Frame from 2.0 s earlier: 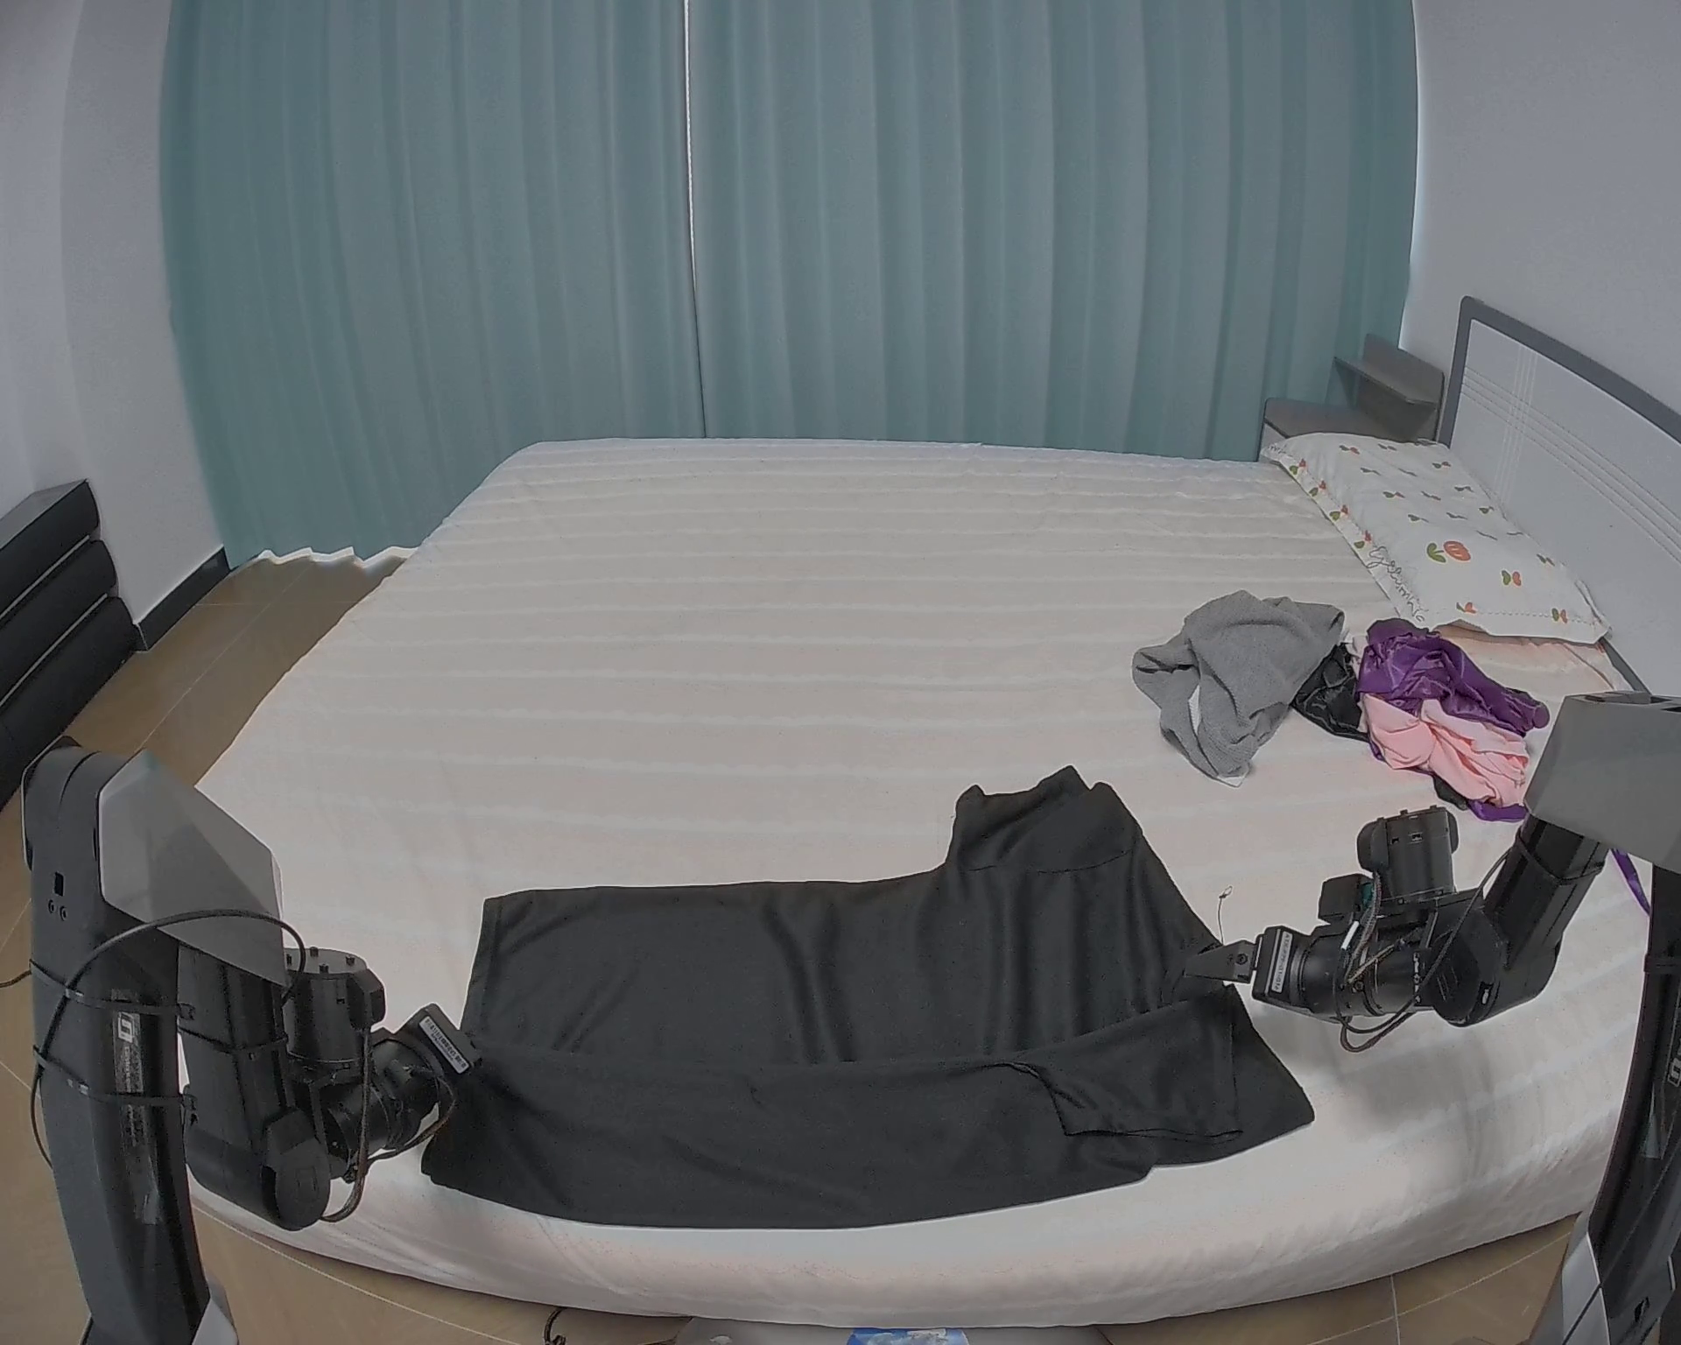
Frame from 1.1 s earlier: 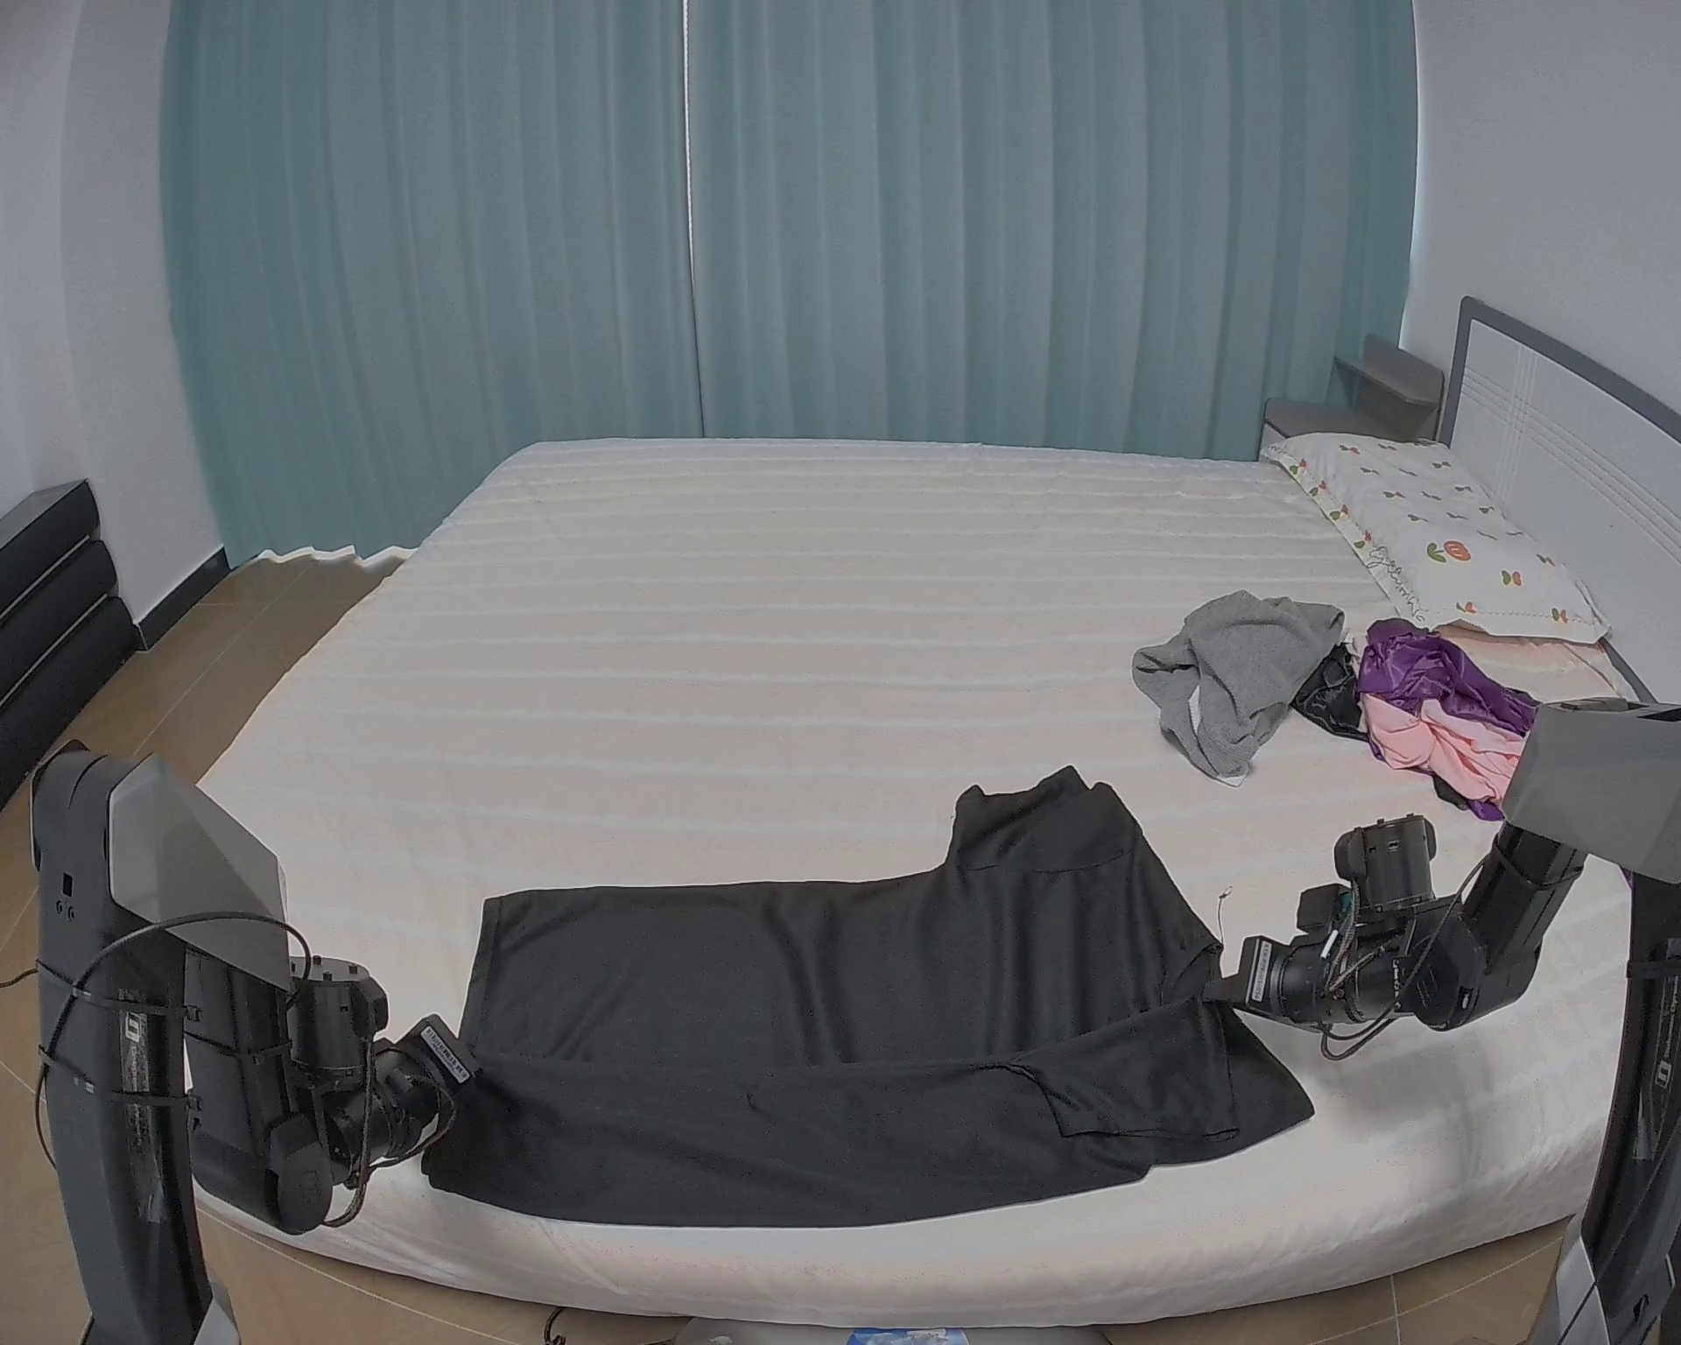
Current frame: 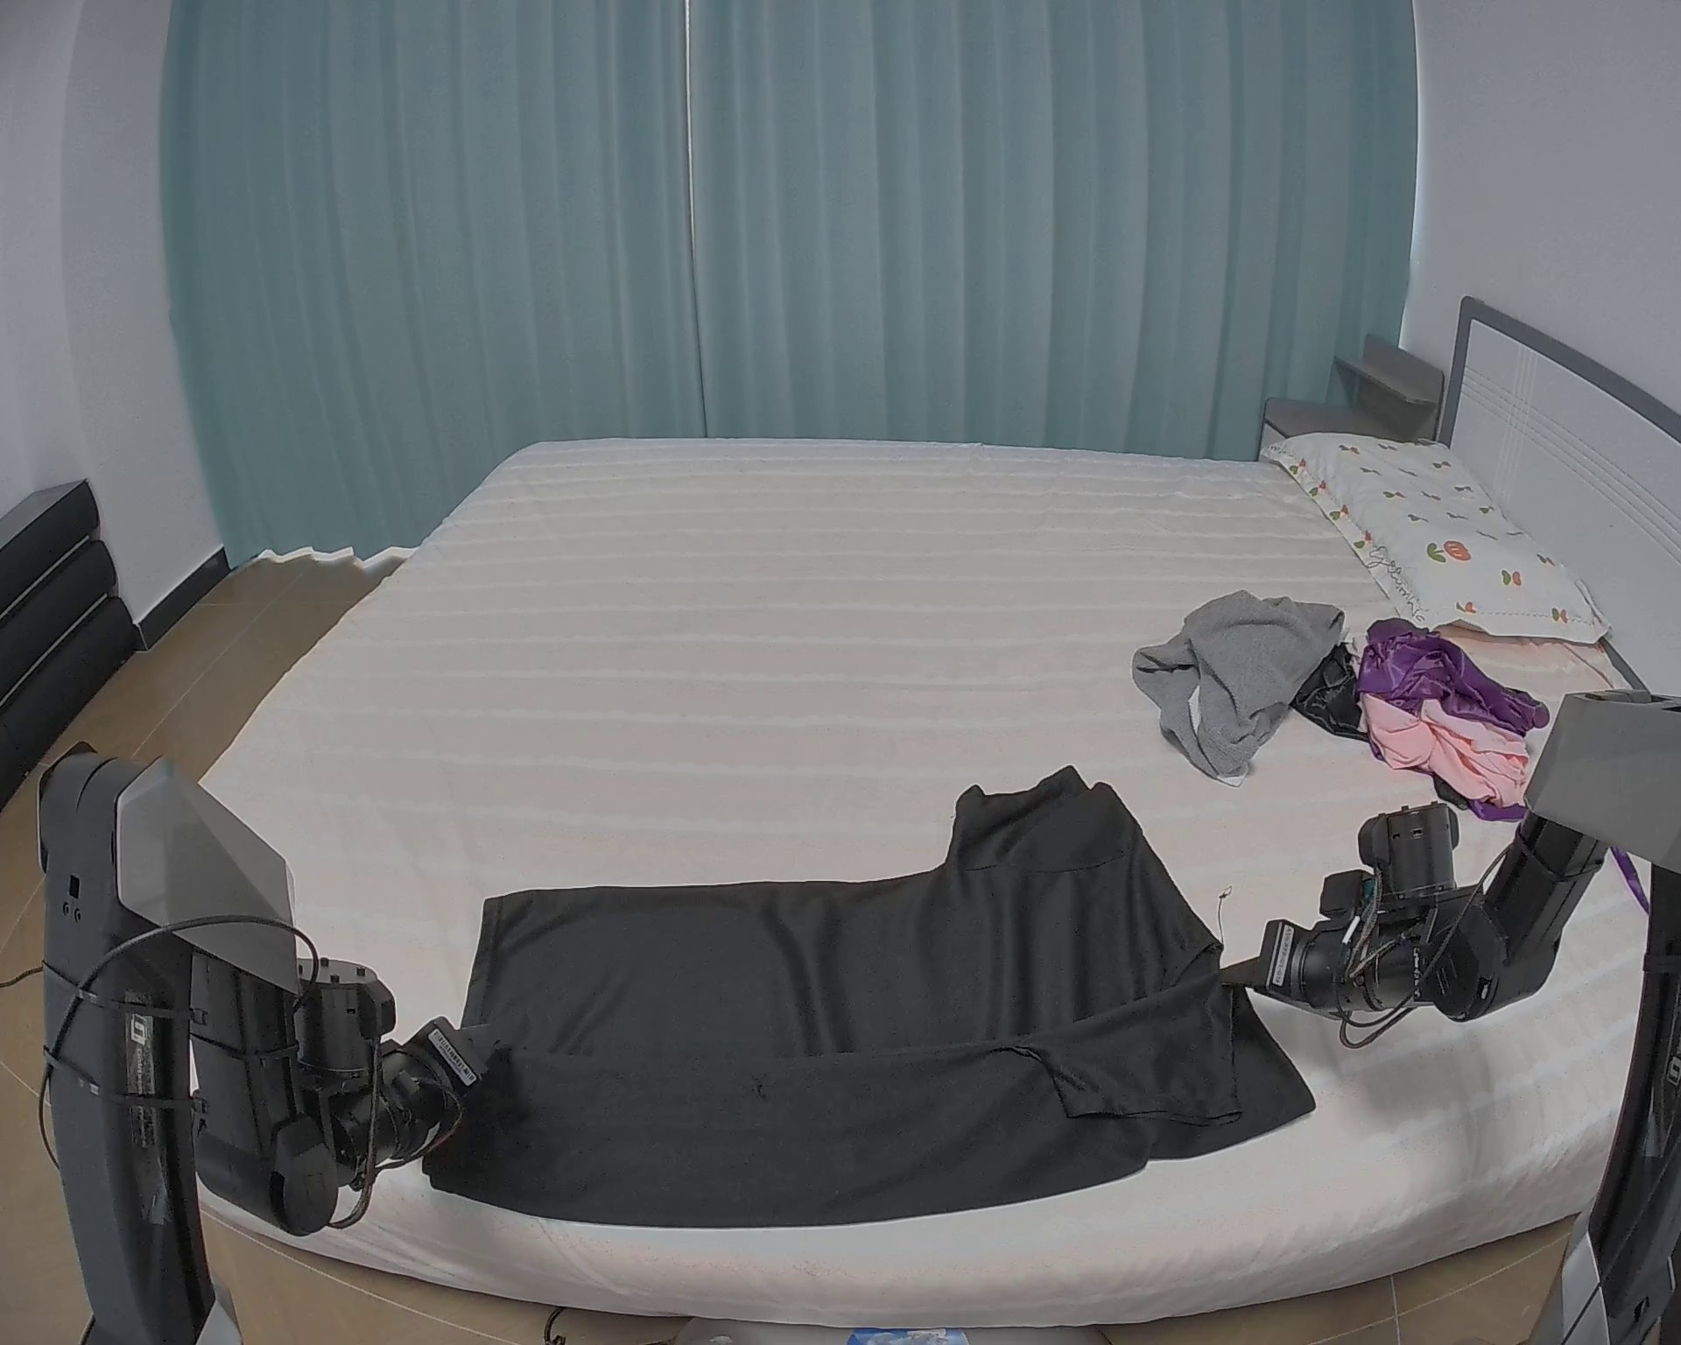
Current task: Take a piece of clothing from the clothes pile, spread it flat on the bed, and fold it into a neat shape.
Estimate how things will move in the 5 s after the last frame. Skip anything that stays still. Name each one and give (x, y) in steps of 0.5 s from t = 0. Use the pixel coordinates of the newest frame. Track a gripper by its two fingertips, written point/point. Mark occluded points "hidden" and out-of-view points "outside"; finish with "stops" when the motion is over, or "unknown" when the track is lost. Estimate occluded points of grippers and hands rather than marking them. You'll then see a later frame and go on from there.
robot's left gripper: (444, 1073)/(489, 1036) (412, 1069)/(481, 1002) (419, 977)/(485, 906) (476, 908)/(548, 847) (487, 927)/(547, 880) (482, 884)/(486, 880) stops
robot's right gripper: (1229, 976)/(1237, 979) (1194, 931)/(1265, 975) (1191, 915)/(1260, 961) (1184, 922)/(1254, 968) (1173, 932)/(1244, 977) (1173, 933)/(1244, 978) (1165, 894)/(1236, 944) (1112, 789)/(1183, 838) (1111, 818)/(1175, 861) (1174, 888)/(1179, 890) (1145, 875)/(1205, 899)

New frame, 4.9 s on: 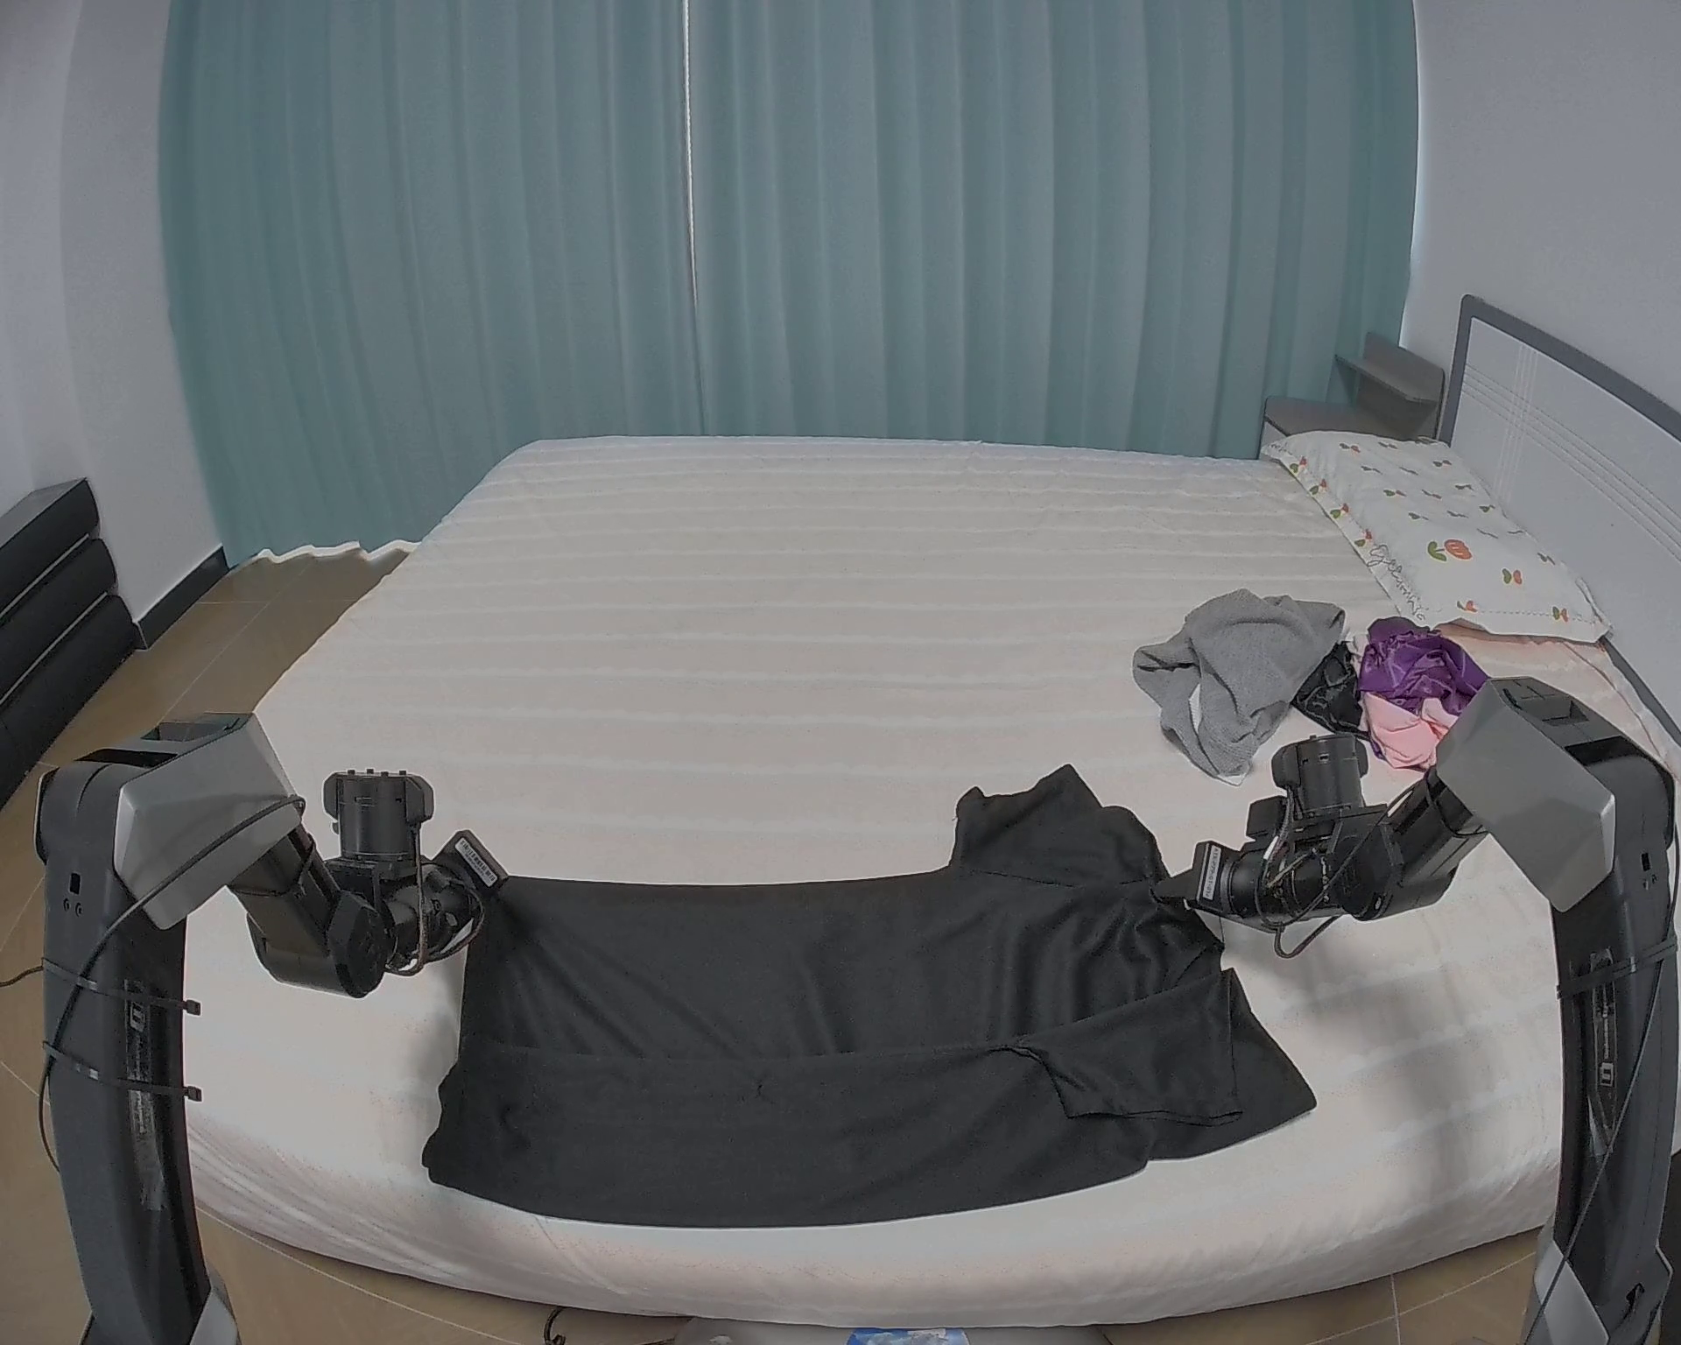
black T-shirt: (869, 1022) (869, 1022) (869, 1021) (869, 1019) (864, 1011) (862, 1001) (862, 998) (862, 1010) (862, 1021) (864, 1044) (877, 1072)
robot's left gripper: (484, 886)/(487, 882) (484, 885)/(487, 882) (484, 885)/(487, 881) (482, 881)/(486, 877) (469, 860)/(472, 856) (456, 842)/(459, 838) (451, 842)/(454, 838) (447, 857)/(450, 853) (437, 884)/(442, 880) (427, 927)/(432, 923) (448, 998)/(452, 995)
robot's right gripper: (1164, 894)/(1192, 904) (1111, 801)/(1183, 843) (1085, 798)/(1151, 836) (1131, 798)/(1134, 801) (1157, 756)/(1160, 760) (1160, 742)/(1163, 745) (1166, 742)/(1170, 745) (1172, 764)/(1176, 767) (1195, 794)/(1199, 797) (1223, 853)/(1226, 856) (1222, 936)/(1226, 938)

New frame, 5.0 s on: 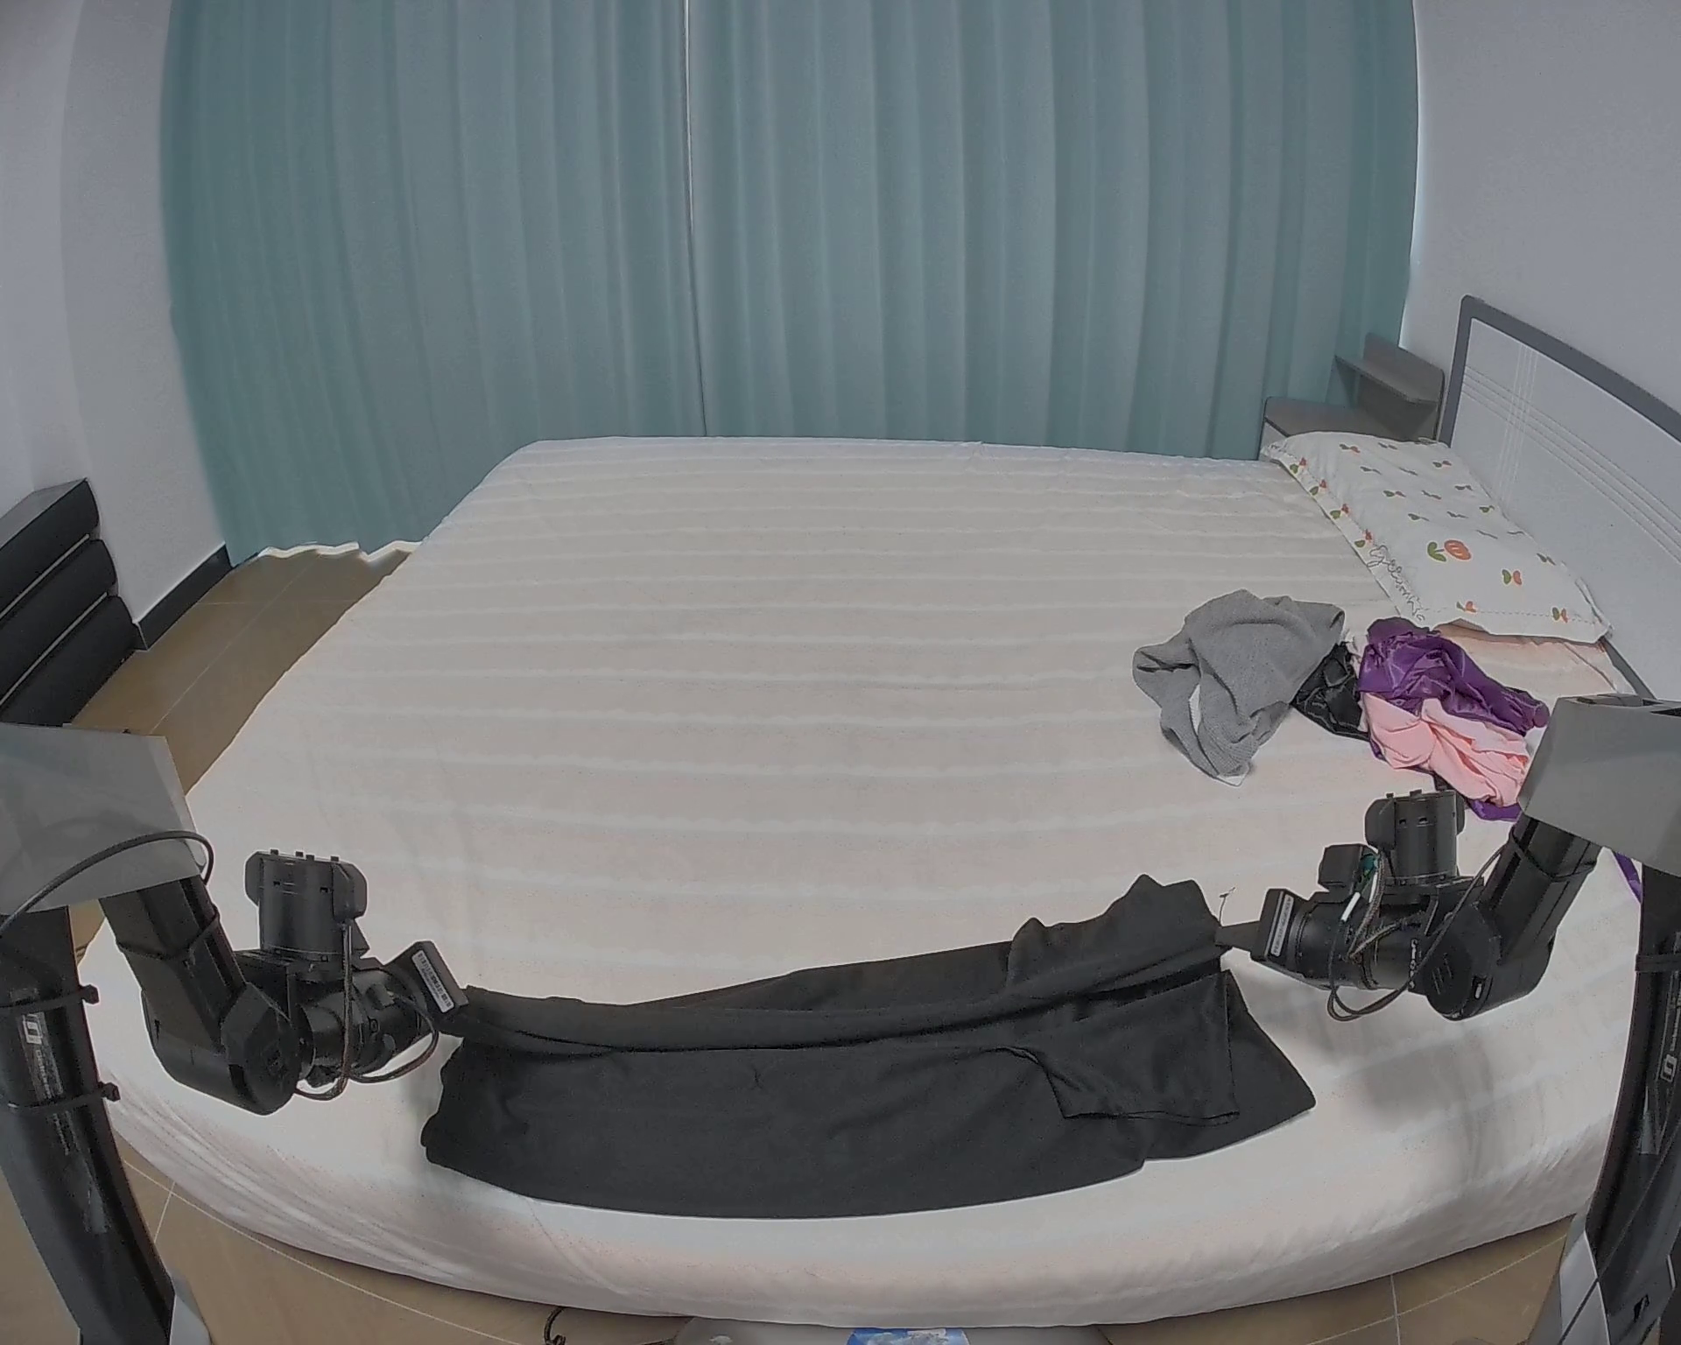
black T-shirt: (877, 1072) (877, 1074) (877, 1074) (876, 1046) (875, 1017) (875, 999) (875, 995) (875, 993) (875, 992) stops
robot's left gripper: (448, 998)/(452, 995) (441, 1059)/(493, 1028) (424, 997)/(504, 934) (437, 1004)/(508, 929) (432, 1094)/(506, 1017) (440, 1086)/(521, 1018) (486, 1075)/(498, 1066) (490, 1072)/(494, 1068) (490, 1072)/(494, 1068) (477, 1055)/(482, 1051) (452, 1031)/(456, 1028)
robot's right gripper: (1222, 936)/(1226, 938) (1189, 960)/(1245, 978) (1175, 868)/(1245, 912) (1172, 834)/(1240, 894) (1190, 890)/(1257, 964) (1178, 935)/(1248, 1001) (1172, 995)/(1251, 1053) (1182, 1005)/(1262, 1063) (1211, 1024)/(1233, 1040) (1236, 1022)/(1240, 1025) (1249, 1040)/(1254, 1043)

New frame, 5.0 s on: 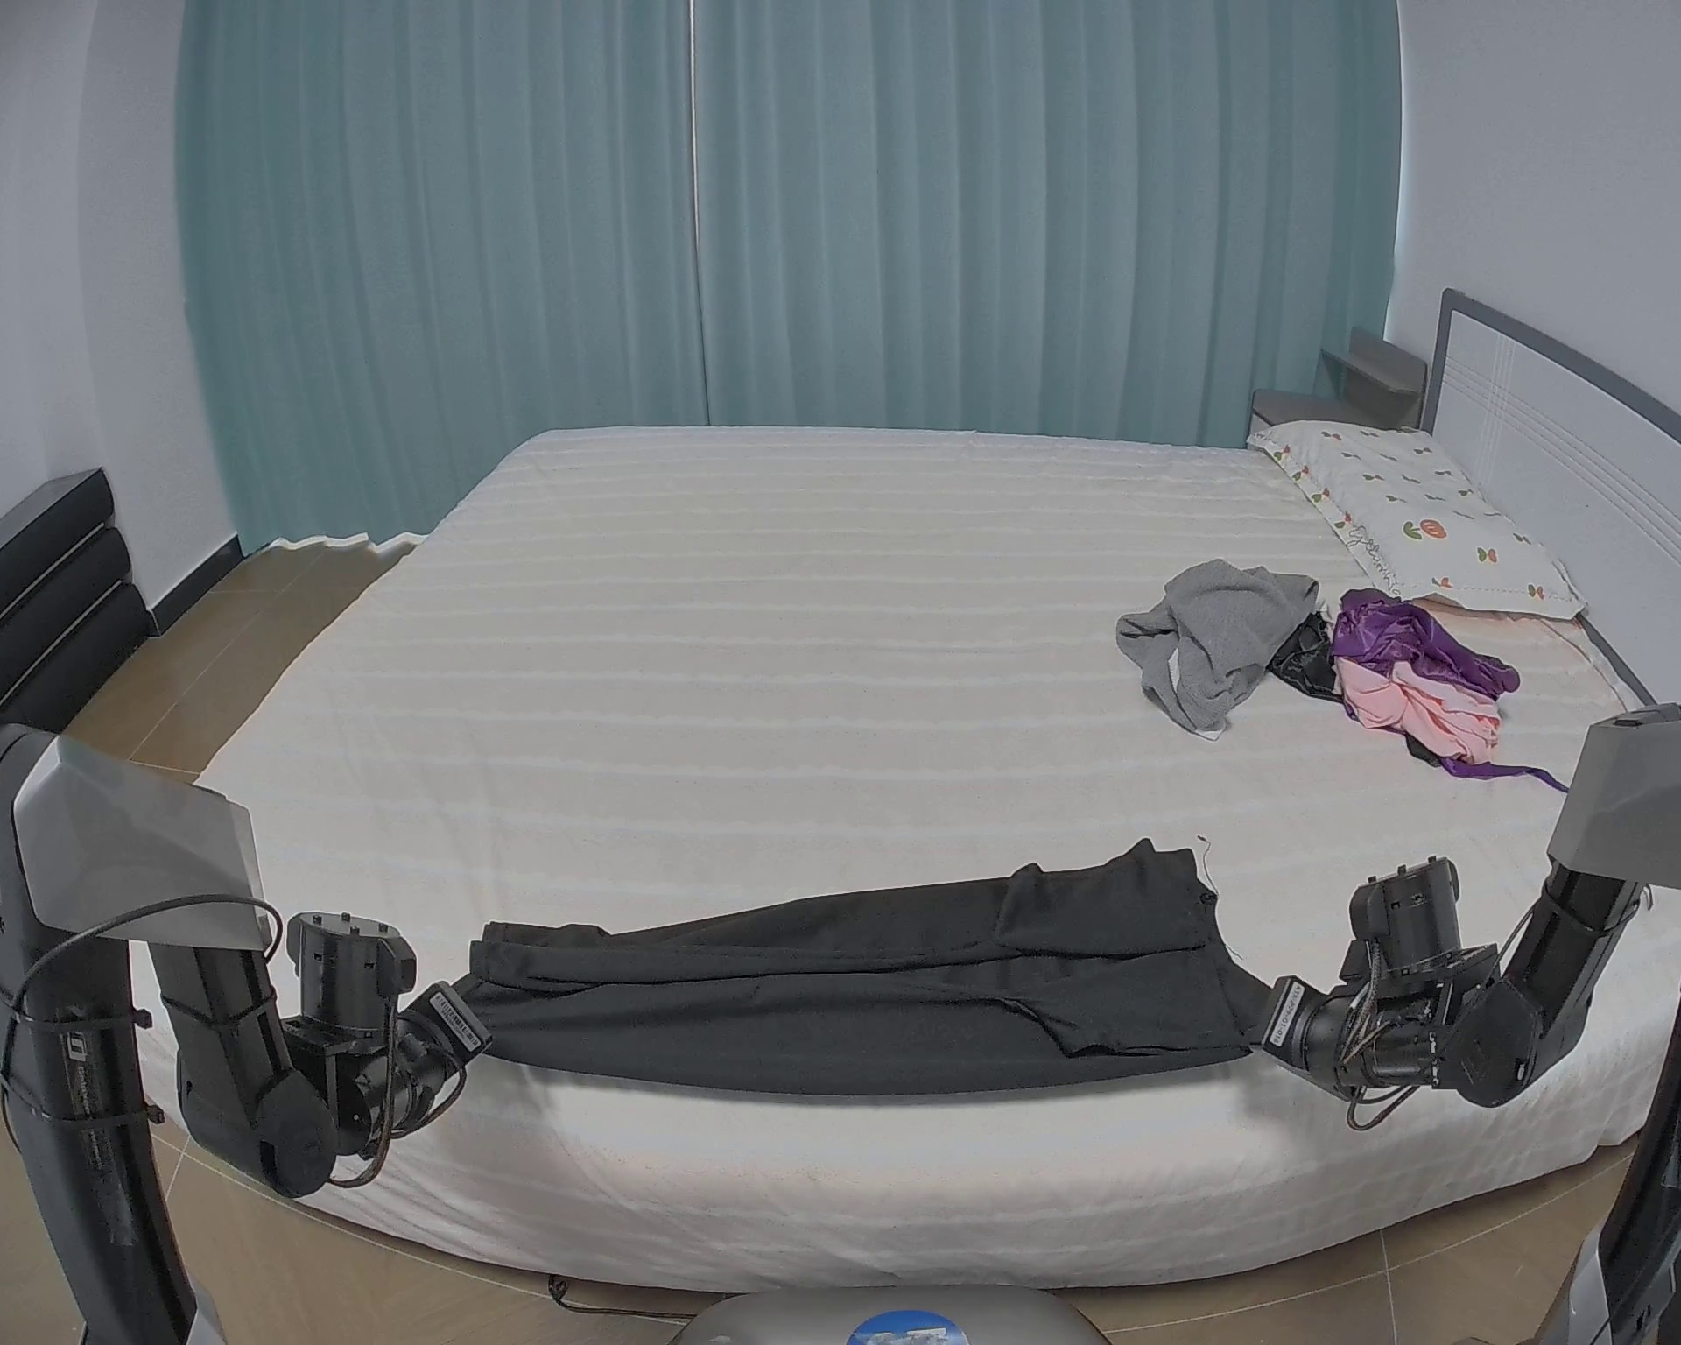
black T-shirt: (880, 980) (880, 1011) (880, 1014) (880, 1014) (880, 1014) (880, 1014) (880, 1014) (880, 1014) (880, 1014) (880, 1035) (880, 1059)
robot's left gripper: (452, 1031)/(456, 1028) (453, 1078)/(458, 1074) (420, 1121)/(508, 1066) (420, 1087)/(500, 1021) (452, 1092)/(518, 1011) (453, 1092)/(519, 1011) (453, 1092)/(519, 1011) (451, 1092)/(518, 1012) (449, 1077)/(514, 996) (442, 1069)/(505, 987) (436, 1053)/(498, 970)
robot's right gripper: (1249, 1040)/(1254, 1043) (1244, 1084)/(1254, 1087) (1191, 1050)/(1279, 1091) (1191, 991)/(1269, 1043) (1157, 1027)/(1237, 1068) (1180, 1063)/(1204, 1074) (1204, 1079)/(1208, 1082) (1223, 1082)/(1228, 1084) (1184, 1059)/(1263, 1090) (1215, 994)/(1297, 1033) (1209, 917)/(1288, 962)

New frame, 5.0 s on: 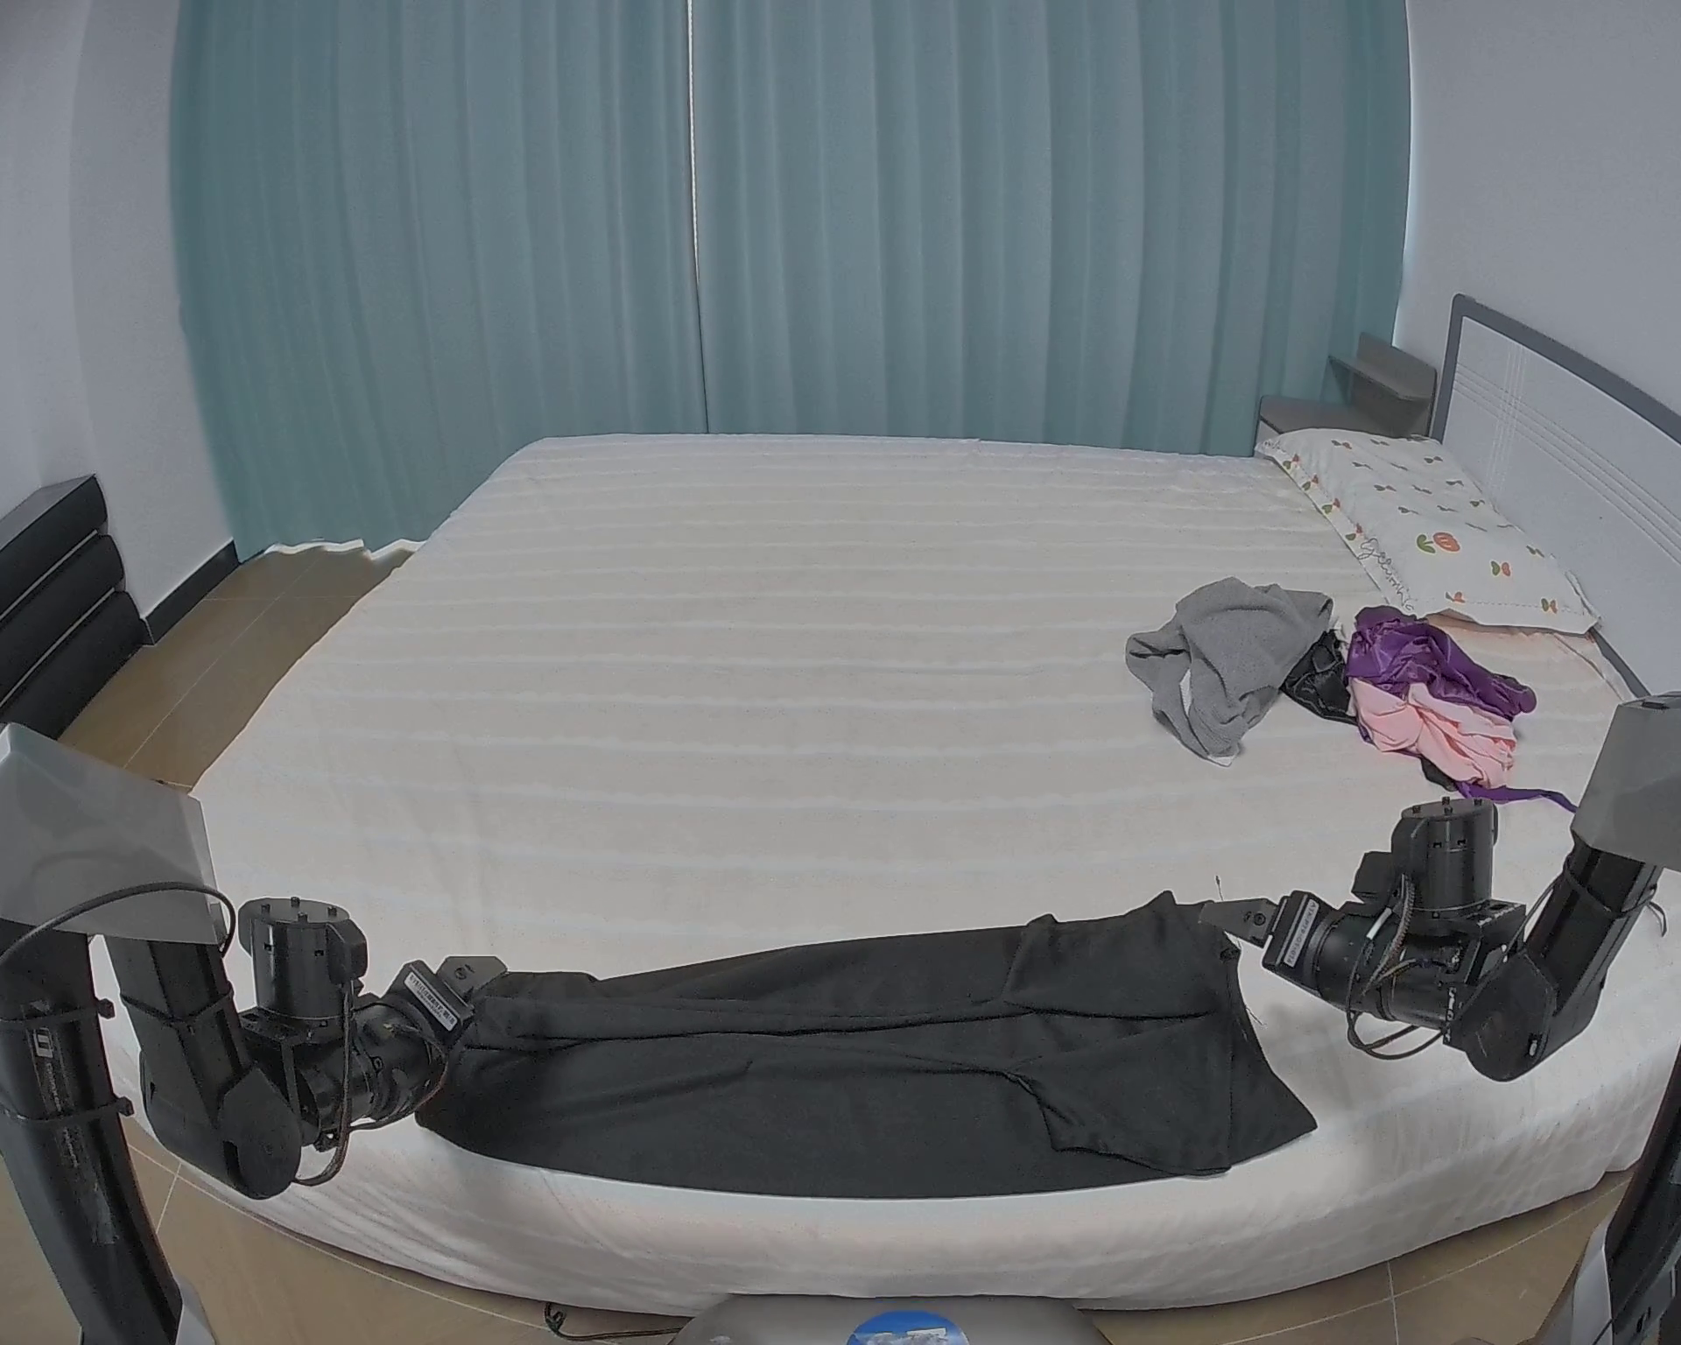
black T-shirt: (880, 1059) (880, 1101) stops
robot's left gripper: (436, 1053)/(498, 970) (434, 999)/(508, 929) (434, 1041)/(522, 990) (465, 1032)/(470, 1029) (451, 1002)/(456, 999) (433, 1045)/(483, 1022) (431, 1016)/(519, 969) (465, 1028)/(508, 1005) (455, 1033)/(462, 1030) (452, 1080)/(458, 1078) (448, 1074)/(454, 1071)
robot's right gripper: (1209, 917)/(1288, 962) (1148, 880)/(1222, 935) (1147, 899)/(1217, 960) (1151, 908)/(1221, 970) (1154, 922)/(1228, 983) (1153, 923)/(1227, 983) (1152, 925)/(1225, 986) (1151, 926)/(1225, 986) (1152, 921)/(1225, 982) (1167, 935)/(1247, 1000) (1172, 998)/(1259, 1057)

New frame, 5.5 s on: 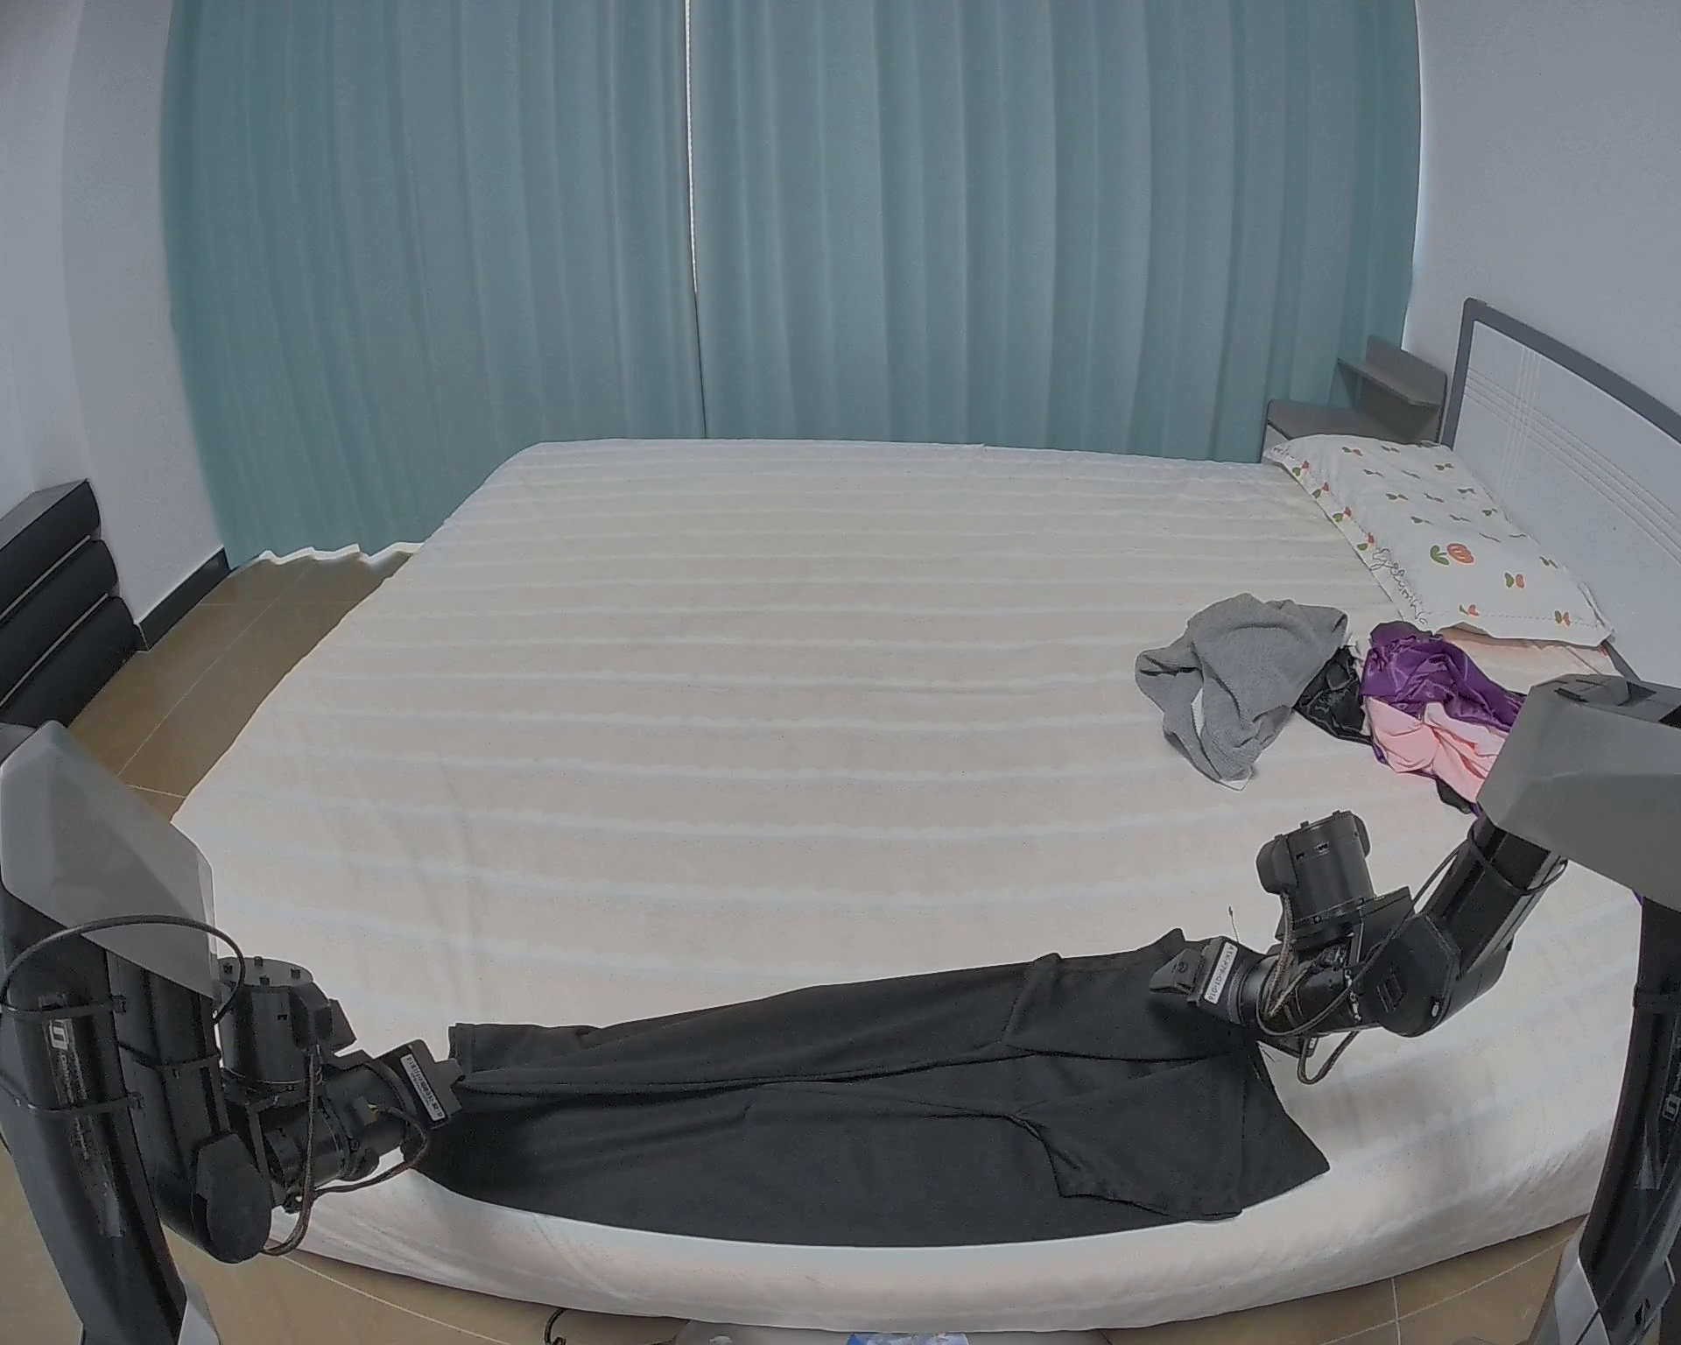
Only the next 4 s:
black T-shirt: (883, 1103) (883, 1103) (875, 1096) (862, 1053) (856, 1024) (856, 1024) (860, 1055) (866, 1088) (872, 1103)
robot's left gripper: (446, 1071)/(453, 1069) (443, 1070)/(450, 1067) (434, 984)/(441, 981) (433, 885)/(439, 881) (434, 808)/(440, 804) (444, 813)/(450, 809) (442, 871)/(447, 868) (437, 948)/(443, 945) (436, 1051)/(447, 1049)
robot's right gripper: (1159, 986)/(1252, 1031) (1192, 1011)/(1198, 1013) (1213, 942)/(1218, 945) (1218, 855)/(1222, 858) (1216, 812)/(1221, 816) (1212, 799)/(1216, 803) (1221, 858)/(1225, 861) (1243, 971)/(1248, 974) (1235, 1046)/(1253, 1052)

